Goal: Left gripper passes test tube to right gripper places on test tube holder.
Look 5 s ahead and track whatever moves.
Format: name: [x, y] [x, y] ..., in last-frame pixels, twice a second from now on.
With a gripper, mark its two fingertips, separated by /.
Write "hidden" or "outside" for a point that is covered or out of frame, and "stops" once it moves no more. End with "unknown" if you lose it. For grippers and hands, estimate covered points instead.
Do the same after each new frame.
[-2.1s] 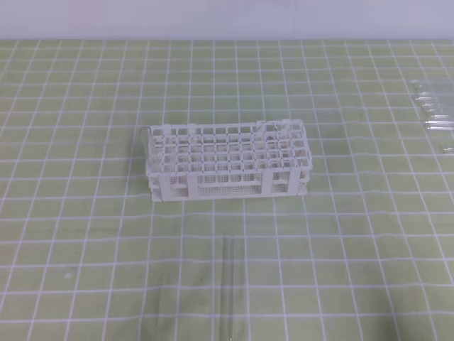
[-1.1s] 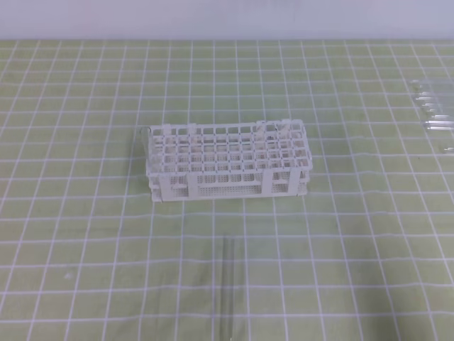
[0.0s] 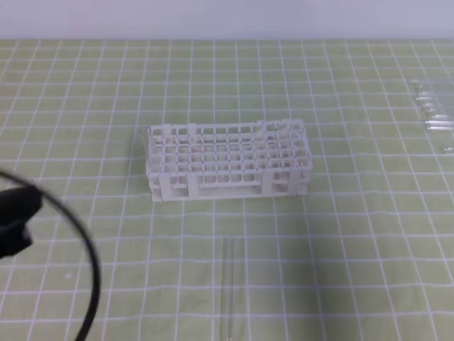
left gripper: [37, 190]/[40, 203] [150, 197]/[155, 213] [207, 229]/[237, 240] [204, 248]/[239, 259] [215, 267]/[251, 276] [223, 282]/[259, 290] [218, 286]/[253, 294] [216, 301]/[250, 311] [212, 316]/[244, 326] [212, 319]/[243, 330] [215, 320]/[234, 328]
right gripper: outside [429, 224]/[432, 210] [434, 234]/[436, 220] stops

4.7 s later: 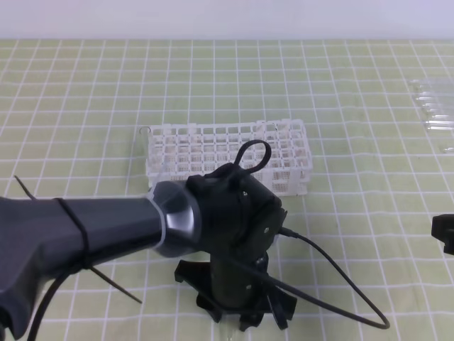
clear glass test tube: [227, 290] [228, 288] [226, 280] [199, 229] [166, 166] [129, 129] [123, 125] [129, 128] stops
left gripper: [216, 320]/[243, 330] [214, 320]/[228, 327] [212, 311]/[226, 319] [186, 264]/[202, 272] [155, 206]/[172, 214] [125, 170]/[143, 176] [120, 165]/[139, 170] [127, 168]/[146, 174] [131, 170]/[150, 176] stops
right gripper: [432, 234]/[434, 218] [431, 233]/[433, 217] [431, 233]/[433, 217] [418, 212]/[420, 197] [401, 187]/[403, 171] [314, 119]/[320, 108] [231, 75]/[244, 65] [171, 77]/[203, 63] [104, 88]/[162, 67] [77, 100]/[135, 92] [85, 90]/[129, 84]

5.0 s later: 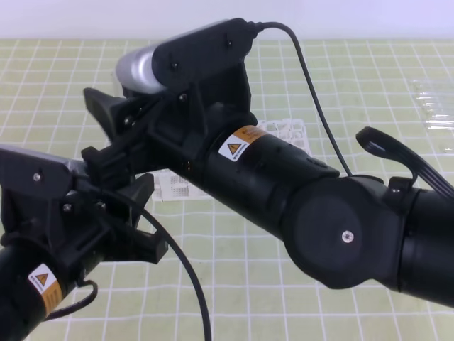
clear glass test tube: [129, 129] [126, 130] [126, 130] [122, 140] [187, 110] [188, 111] [188, 111] [183, 112] [175, 113] [167, 124] [173, 125]
left gripper: [131, 170]/[150, 175] [128, 169]/[148, 175] [116, 168]/[147, 175] [94, 163]/[147, 175] [40, 126]/[70, 131] [49, 215]/[73, 215] [57, 305]/[75, 300] [62, 340]/[77, 334] stops
right gripper: [85, 90]/[129, 84] [98, 83]/[122, 78] [98, 83]/[122, 78] [92, 93]/[115, 87] [163, 54]/[184, 48] [163, 56]/[184, 50] [162, 58]/[183, 52] [158, 58]/[178, 52] [151, 59]/[169, 51] [145, 78]/[161, 70] [153, 78]/[169, 71]

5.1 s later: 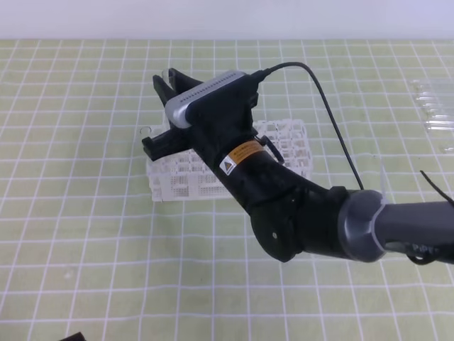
clear glass test tube: [175, 124] [172, 131] [169, 139] [169, 146] [169, 150] [166, 158] stops
right gripper: [155, 77]/[172, 70] [153, 87]/[169, 80] [150, 98]/[166, 90] [151, 107]/[166, 99] [150, 107]/[168, 99] [162, 84]/[182, 73] [245, 134]/[259, 121] [338, 215]/[346, 199] [360, 247]/[369, 231] outside outside

